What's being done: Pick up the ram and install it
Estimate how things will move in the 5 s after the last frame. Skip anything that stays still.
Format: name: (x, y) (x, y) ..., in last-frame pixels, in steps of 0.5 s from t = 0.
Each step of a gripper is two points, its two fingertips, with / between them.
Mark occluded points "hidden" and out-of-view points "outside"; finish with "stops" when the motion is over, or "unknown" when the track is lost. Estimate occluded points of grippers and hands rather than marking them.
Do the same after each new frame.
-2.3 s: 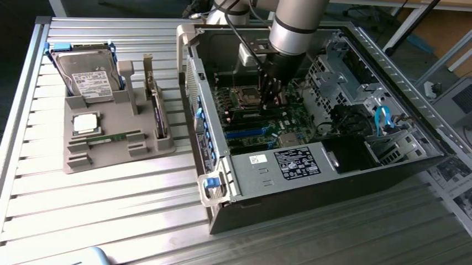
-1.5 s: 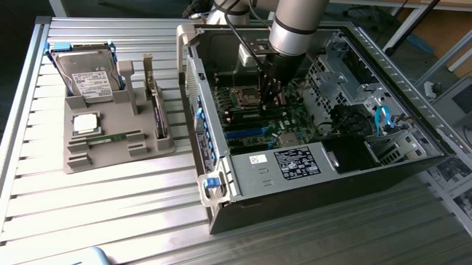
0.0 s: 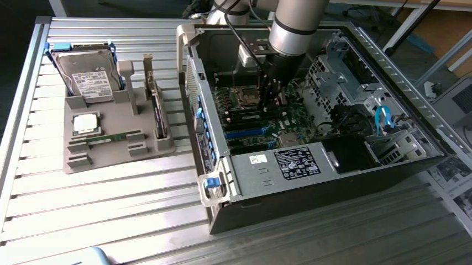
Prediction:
gripper: (263, 111)/(265, 116) (264, 108)/(266, 113) (266, 103)/(268, 108) (270, 104)/(270, 104) (276, 103)/(276, 103) (281, 102)/(281, 103) (287, 102)/(287, 102) (293, 101)/(293, 101) (297, 101)/(297, 101) stops

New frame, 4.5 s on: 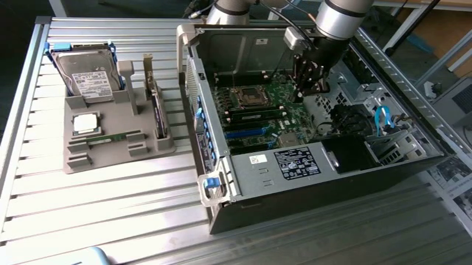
gripper: (298, 101)/(298, 101) (298, 101)/(298, 101) (298, 101)/(298, 101) (294, 101)/(294, 101) (290, 102)/(290, 102) (288, 104)/(288, 104) (286, 105)/(286, 105) (285, 107)/(285, 107) stops

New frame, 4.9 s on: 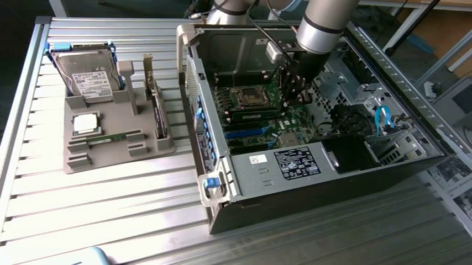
gripper: (283, 110)/(283, 110) (285, 107)/(285, 107) (285, 106)/(285, 106) (279, 106)/(279, 106) (272, 107)/(272, 107) (265, 108)/(265, 108) (257, 108)/(257, 109) (250, 109)/(250, 109) (244, 110)/(244, 110) (240, 110)/(240, 110) (238, 110)/(238, 110)

